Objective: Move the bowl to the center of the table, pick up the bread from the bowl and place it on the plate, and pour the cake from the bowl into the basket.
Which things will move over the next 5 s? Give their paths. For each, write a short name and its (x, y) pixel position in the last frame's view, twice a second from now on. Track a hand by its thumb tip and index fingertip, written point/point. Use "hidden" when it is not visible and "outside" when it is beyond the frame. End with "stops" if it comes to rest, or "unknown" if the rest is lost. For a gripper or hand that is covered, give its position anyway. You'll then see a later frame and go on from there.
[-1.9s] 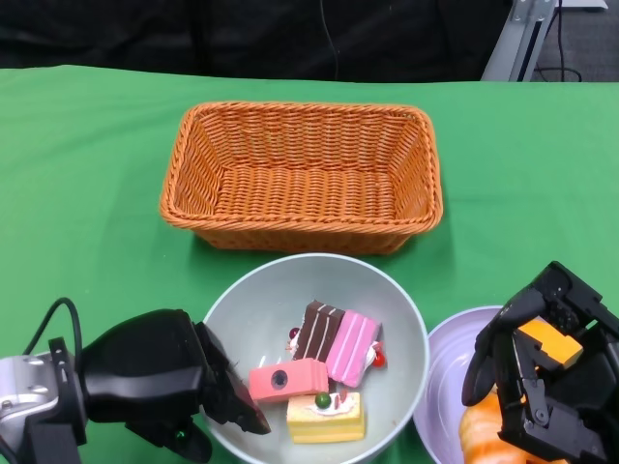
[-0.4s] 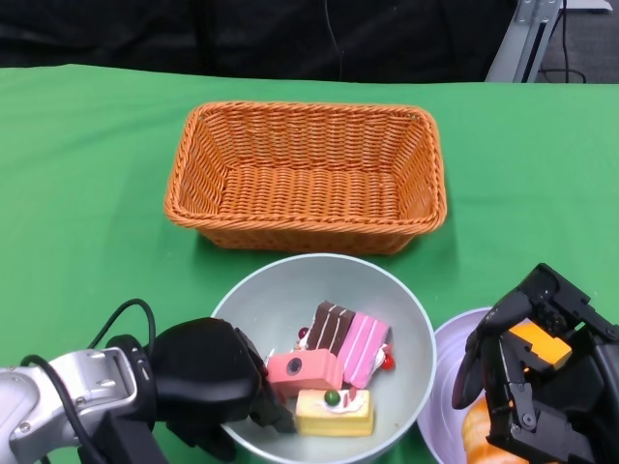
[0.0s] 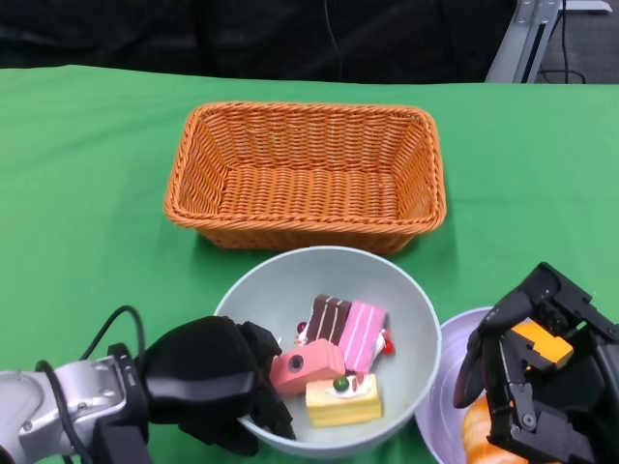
pale blue-gray bowl: (326, 352) (322, 356) (314, 228) (366, 162) (417, 96) (440, 67) (408, 85) (396, 102) (385, 99) (389, 81) (377, 112)
yellow cake slice: (343, 401) (340, 387) hidden hidden hidden hidden hidden hidden (304, 197) (302, 199) hidden
chocolate cake slice: (324, 325) (321, 334) (322, 207) hidden hidden hidden hidden hidden (358, 204) (358, 204) hidden
pink striped cake slice: (364, 336) (359, 342) hidden hidden hidden hidden hidden hidden (362, 190) (362, 190) hidden
coral red cake slice: (307, 366) (306, 366) (289, 222) hidden hidden hidden hidden hidden (381, 213) (381, 213) hidden
left robot hand: (253, 450)/(293, 437) (251, 451)/(289, 398) (251, 334)/(266, 242) (327, 255)/(334, 156) (403, 176)/(403, 71) (447, 109)/(420, 25) (426, 67)/(366, 34) (395, 49)/(334, 63) (368, 40)/(319, 77) (381, 44)/(326, 51) (349, 109)/(312, 99)
right robot hand: (459, 406)/(470, 348) (458, 408)/(469, 349) (455, 405)/(470, 334) (447, 413)/(459, 341) (439, 420)/(448, 349) (434, 429)/(440, 358) (431, 433)/(436, 362) (431, 434)/(435, 364) stops

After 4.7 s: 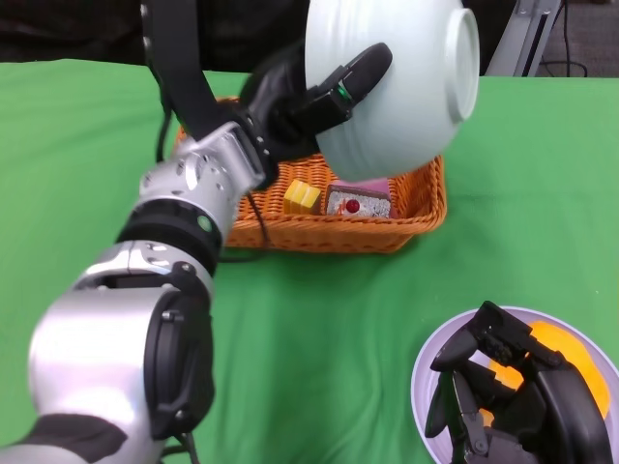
pale blue-gray bowl: (391, 73) (368, 139) (345, 204) (304, 281) (254, 321) (242, 326) (229, 329) (247, 329) (256, 328) stops
left robot hand: (387, 46)/(329, 41) (324, 151)/(301, 138) (262, 256)/(272, 235) (202, 354)/(235, 328) (170, 399)/(196, 384) (157, 436)/(216, 396) (149, 453)/(239, 351) (225, 326)/(270, 302) (255, 349)/(269, 330) (253, 373)/(264, 353) (248, 386)/(261, 370)
right robot hand: (430, 436)/(433, 368) (430, 434)/(433, 366) (430, 432)/(433, 364) (430, 430)/(433, 362) (430, 430)/(433, 362) (430, 430)/(433, 362) (429, 431)/(430, 363) (425, 436)/(426, 367) (411, 428)/(407, 360) (398, 432)/(391, 367) (387, 441)/(376, 378)

